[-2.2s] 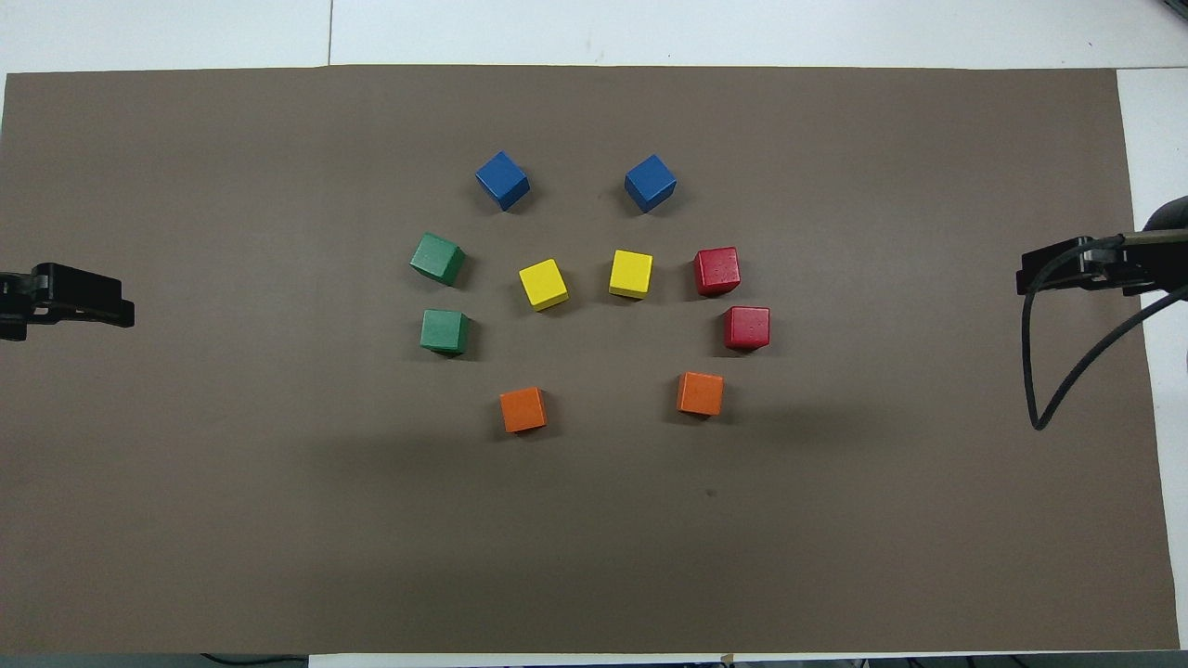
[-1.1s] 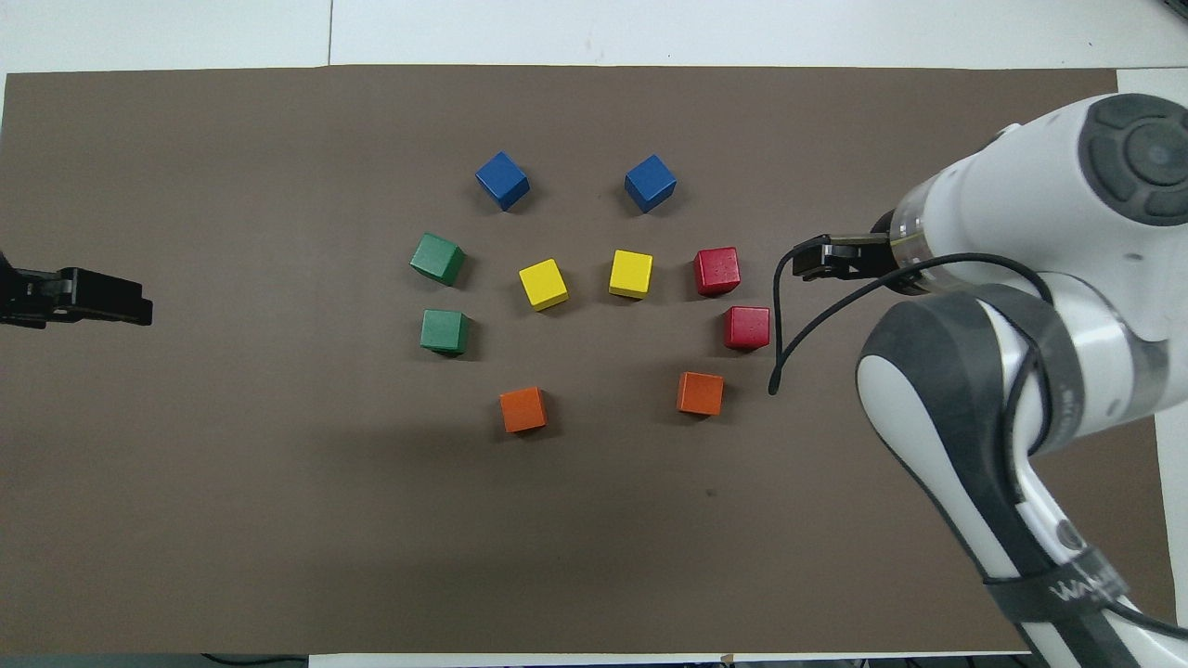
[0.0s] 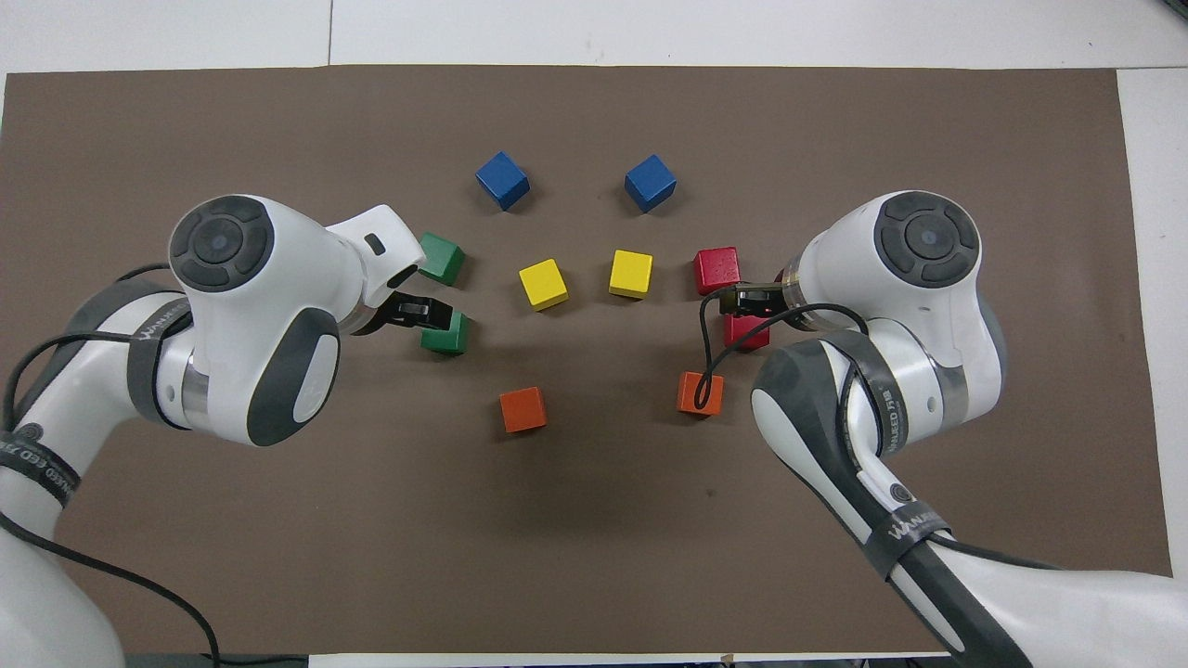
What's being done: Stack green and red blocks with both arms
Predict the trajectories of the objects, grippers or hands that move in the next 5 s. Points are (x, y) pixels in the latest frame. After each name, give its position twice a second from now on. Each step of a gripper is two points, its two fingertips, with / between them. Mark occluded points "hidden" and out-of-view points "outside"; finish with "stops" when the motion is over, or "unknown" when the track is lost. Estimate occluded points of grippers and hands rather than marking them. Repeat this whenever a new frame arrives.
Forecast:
green block: (444, 332) (444, 332) (444, 332) (444, 332) (438, 330) (303, 305) (160, 323) (165, 353) (185, 360) stops
red block: (746, 328) (746, 328) (746, 328) (746, 328) (829, 276) (953, 260) (935, 265) (932, 265) (932, 265) (932, 265) hidden
robot's left gripper: (432, 315)/(363, 306) (473, 320)/(409, 312) (472, 323)/(409, 313) (471, 332)/(415, 323) (454, 325)/(418, 320) (329, 298)/(287, 300) (182, 319)/(139, 320) (189, 351)/(150, 351) (211, 355)/(173, 355) (210, 360)/(173, 361) (211, 364)/(174, 365)
robot's right gripper: (810, 312)/(739, 308) (800, 314)/(732, 309) (787, 315)/(721, 310) (766, 323)/(718, 320) (847, 273)/(808, 271) (973, 252)/(936, 255) (951, 258)/(915, 261) (950, 259)/(909, 262) (979, 244)/(913, 251) (931, 205)/(850, 209) (793, 204)/(717, 208)

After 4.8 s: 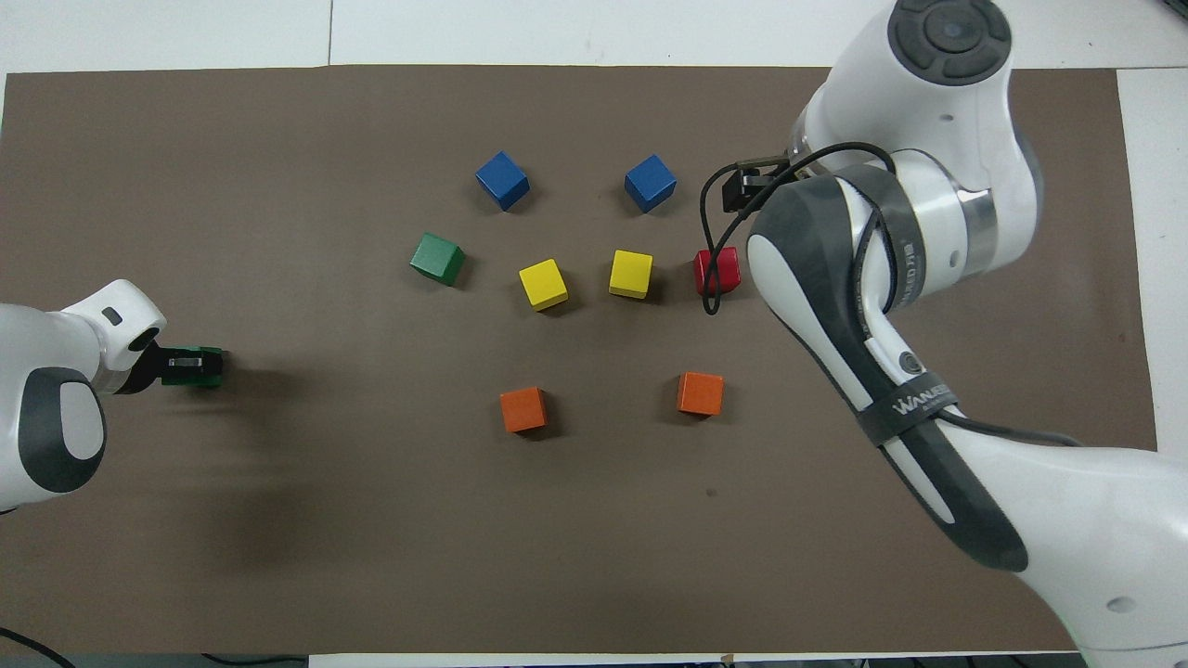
green block: (438, 260) (438, 260) (438, 260) (438, 260) (438, 260) (438, 260) (438, 260) (438, 260) (442, 262) (444, 263) (396, 240)
red block: (716, 271) hidden hidden (716, 271) (738, 256) (792, 215) (939, 223) (948, 238) (949, 242) (966, 245) (960, 247)
robot's left gripper: (213, 362)/(176, 363) (211, 364)/(173, 366) (214, 357)/(156, 359) (189, 312)/(118, 311) (280, 237)/(205, 229) (394, 243)/(327, 226) (459, 254)/(399, 232) (460, 256)/(402, 231) (460, 272)/(405, 247) (454, 267)/(422, 252) (416, 245)/(380, 234)
robot's right gripper: (823, 205)/(745, 209) (762, 211)/(691, 211) (751, 232)/(684, 232) (745, 244)/(681, 245) (738, 259)/(688, 258) (814, 212)/(772, 210) (963, 201)/(920, 204) (970, 218)/(930, 222) (969, 223)/(929, 225) (986, 228)/(946, 228) (980, 230)/(940, 231)

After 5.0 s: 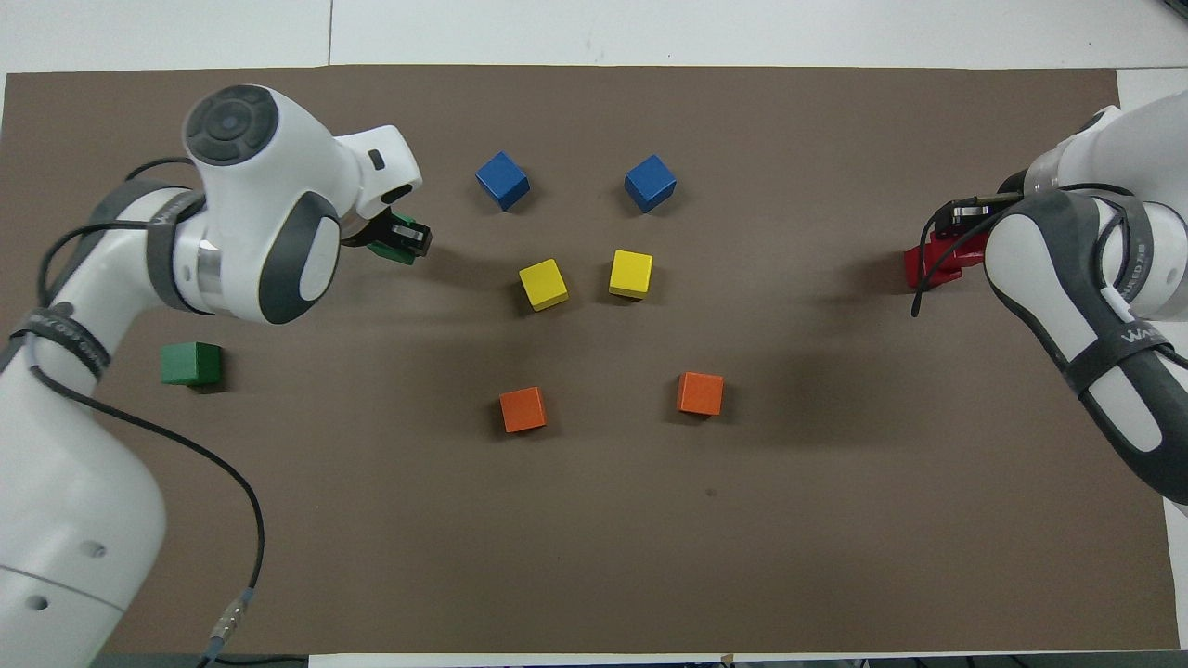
green block: (395, 239) (226, 267) (137, 326) (136, 344) (156, 353) stops
robot's left gripper: (414, 244)/(378, 234) (245, 269)/(201, 268) (148, 335)/(105, 333) (160, 348)/(119, 346) (179, 356)/(139, 355) (181, 355)/(141, 355) (181, 355)/(142, 356) (194, 359)/(125, 360) (158, 327)/(84, 327) (119, 280)/(35, 291) (88, 286)/outside
robot's right gripper: (980, 230)/(940, 231) (975, 236)/(935, 236) (973, 240)/(933, 240) (972, 237)/(933, 237) (972, 237)/(933, 238) (972, 238)/(933, 239) (972, 239)/(933, 239) (982, 240)/(925, 241) (997, 237)/(928, 238) (1067, 233)/(984, 237) (1114, 262)/(1020, 268)

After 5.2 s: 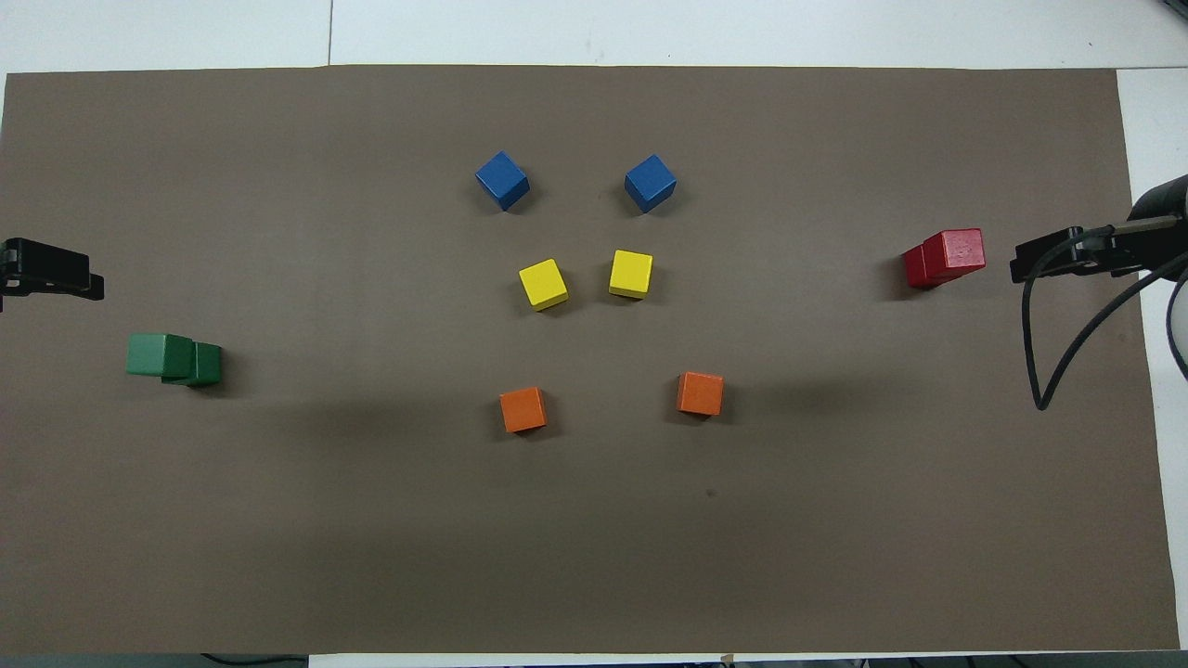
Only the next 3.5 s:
robot's right gripper: (1112, 266)/(1019, 272) (1126, 270)/(1030, 276) (1136, 267)/(1038, 273) (1147, 266)/(1049, 271) (1153, 267)/(1054, 271) (1151, 267)/(1052, 271) stops

